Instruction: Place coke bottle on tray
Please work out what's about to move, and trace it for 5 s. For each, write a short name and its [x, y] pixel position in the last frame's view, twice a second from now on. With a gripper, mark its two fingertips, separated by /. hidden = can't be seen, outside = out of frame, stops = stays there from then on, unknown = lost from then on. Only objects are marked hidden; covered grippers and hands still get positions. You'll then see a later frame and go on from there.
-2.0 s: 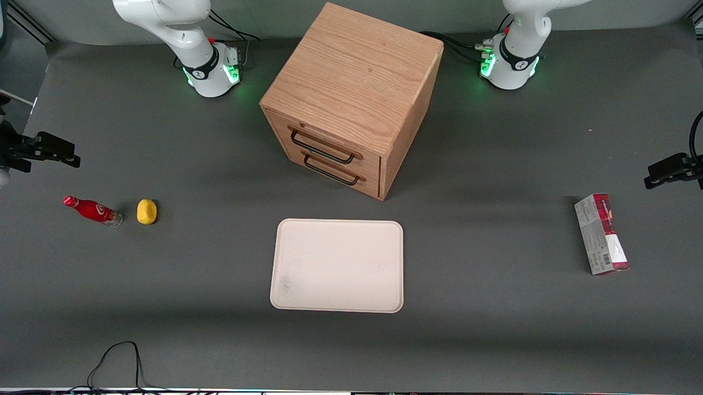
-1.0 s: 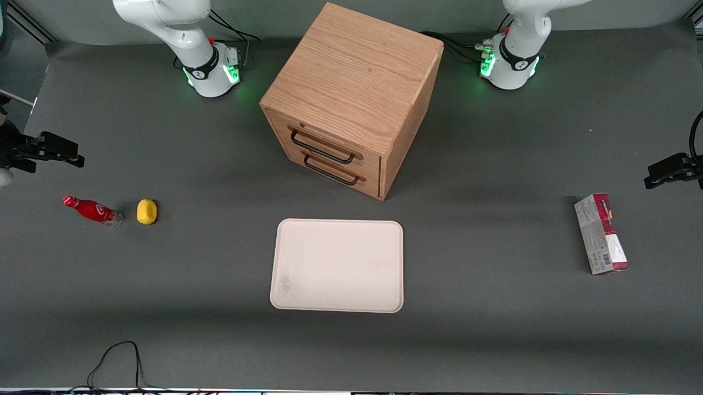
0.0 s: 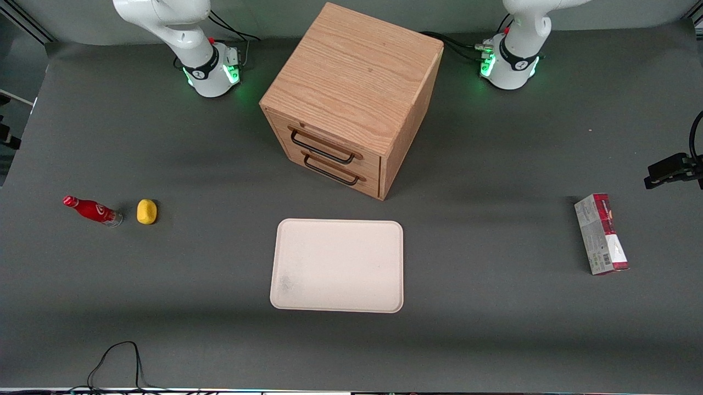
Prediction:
red coke bottle: [96, 212] [96, 212] [96, 212] [96, 212] [96, 212] [96, 212] [96, 212] [94, 211] [63, 203] [7, 176] [39, 185]
gripper: outside/[20, 146] outside outside/[9, 155] [26, 183]/[61, 180] [48, 192]/[80, 188] [53, 203]/[85, 198] [61, 205]/[92, 201] [74, 207]/[88, 205] [34, 198]/[46, 195] outside outside

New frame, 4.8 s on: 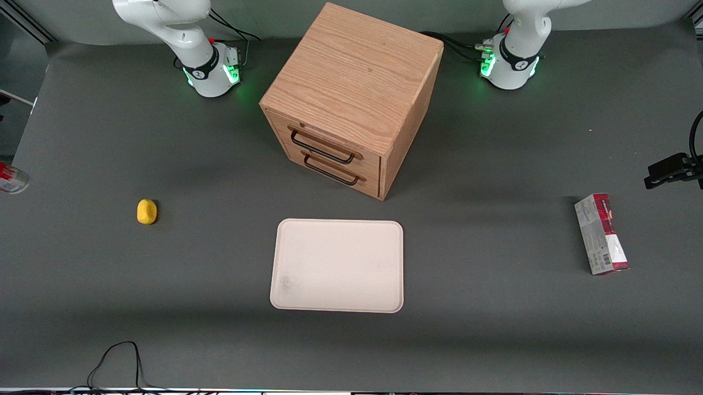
red coke bottle: [0, 174] [90, 198] [163, 216] [236, 234] [277, 260] [284, 273] stops
gripper: outside [63, 188]/[80, 180] [179, 207]/[194, 202] [243, 216]/[257, 211] [265, 257]/[277, 253] [273, 270]/[285, 267] [270, 273]/[291, 266] [256, 270]/[291, 259] [203, 214]/[246, 203] [134, 174]/[181, 168] [76, 157]/[119, 157]

